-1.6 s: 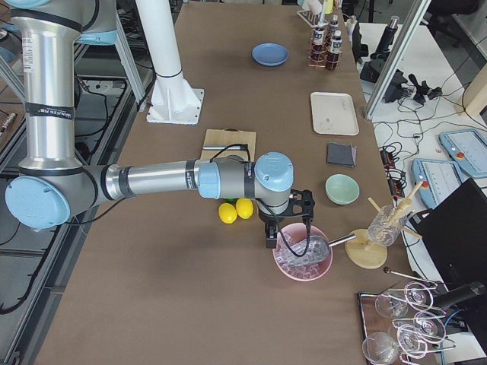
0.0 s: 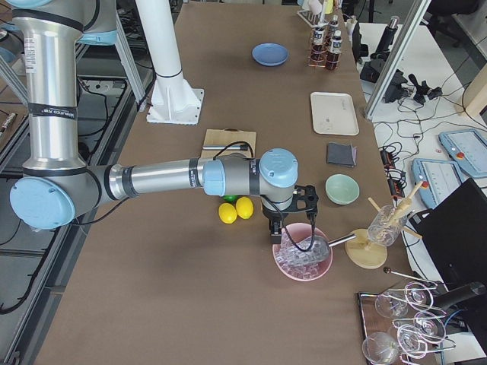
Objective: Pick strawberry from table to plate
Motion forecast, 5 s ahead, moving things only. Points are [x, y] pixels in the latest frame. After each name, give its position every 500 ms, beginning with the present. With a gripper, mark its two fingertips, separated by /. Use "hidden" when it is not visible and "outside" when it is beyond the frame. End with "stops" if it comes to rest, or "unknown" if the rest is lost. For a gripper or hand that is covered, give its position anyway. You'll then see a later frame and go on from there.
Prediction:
blue plate: [270, 54] [270, 54] [270, 54] [270, 54] [270, 54] [270, 54] [270, 55] [269, 56] [272, 56] [276, 62] [281, 68]
robot's left gripper: outside outside [280, 5]/[277, 10] [279, 26]/[276, 30] [279, 37]/[277, 41] [278, 42]/[277, 46] [276, 45]/[275, 49] [275, 49]/[274, 51] [275, 50]/[275, 50] [287, 43]/[287, 44] [285, 58]/[285, 58]
robot's right gripper: [274, 212]/[275, 239] [278, 201]/[280, 227] [289, 181]/[291, 206] [295, 168]/[296, 191] [295, 159]/[294, 180] [295, 157]/[294, 178] [296, 158]/[295, 179] [296, 159]/[295, 180] [296, 160]/[295, 181] [296, 159]/[295, 180] [296, 149]/[295, 169]

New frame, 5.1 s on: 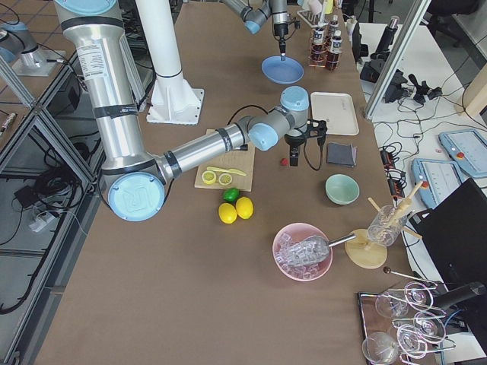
blue plate: [282, 70] [273, 80] [266, 89] [261, 97] [257, 102] [257, 102] [258, 102] [258, 105] stops
red strawberry: [284, 162] [284, 162] [284, 162] [284, 162] [284, 162] [284, 162] [284, 161] [285, 149] [287, 136] [276, 127] [263, 119]
robot's left gripper: [283, 61]/[283, 61] [273, 71]/[273, 71] [263, 84]/[263, 84] [261, 89]/[261, 89] [259, 92]/[259, 92] [259, 92]/[259, 92] [260, 91]/[259, 91] [262, 88]/[262, 91] [277, 71]/[275, 77] [293, 41]/[288, 48] [298, 25]/[292, 32]
robot's right gripper: [296, 145]/[295, 165] [295, 138]/[295, 155] [294, 145]/[295, 161] [289, 149]/[289, 164] [286, 153]/[286, 167] [284, 155]/[285, 169] [284, 159]/[284, 165] [287, 152]/[287, 158] [288, 134]/[288, 140] [279, 119]/[279, 124] [261, 111]/[261, 115]

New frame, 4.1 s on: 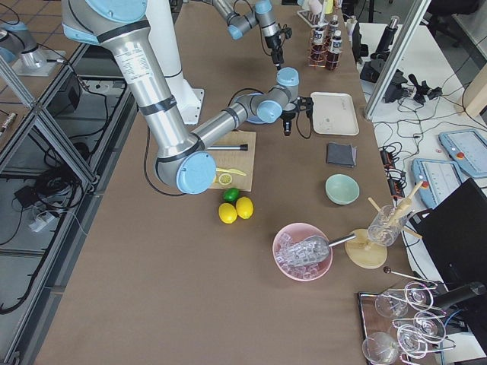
red strawberry: [287, 133] [273, 125] [259, 117] [253, 112] [254, 110] [256, 109] [257, 109] [257, 108] [257, 107] hidden hidden
robot's left gripper: [282, 65]/[279, 71] [295, 36]/[290, 43] [297, 22]/[292, 29] [295, 14]/[289, 21] [295, 9]/[289, 16] [294, 9]/[289, 16] [294, 9]/[289, 16] [295, 8]/[290, 15] outside/[287, 7] outside outside
robot's right gripper: [287, 130]/[287, 135] [275, 117]/[275, 122] [257, 110]/[257, 114] [252, 110]/[252, 114] [254, 108]/[255, 112] [257, 107]/[257, 111] [257, 102]/[258, 112] [264, 93]/[265, 106] [278, 113]/[280, 127] [292, 150]/[296, 166] [291, 195]/[298, 219]

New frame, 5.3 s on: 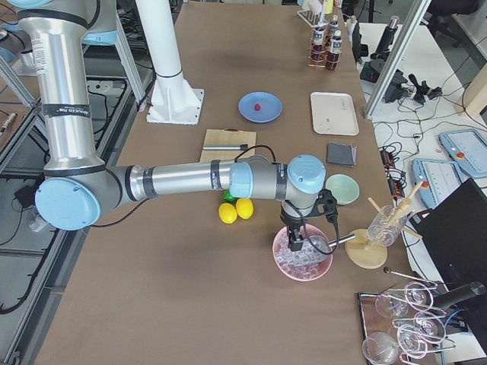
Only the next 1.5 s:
robot's right gripper: [285, 218]/[291, 245] [273, 236]/[276, 265] [269, 239]/[271, 268] [270, 239]/[271, 268]

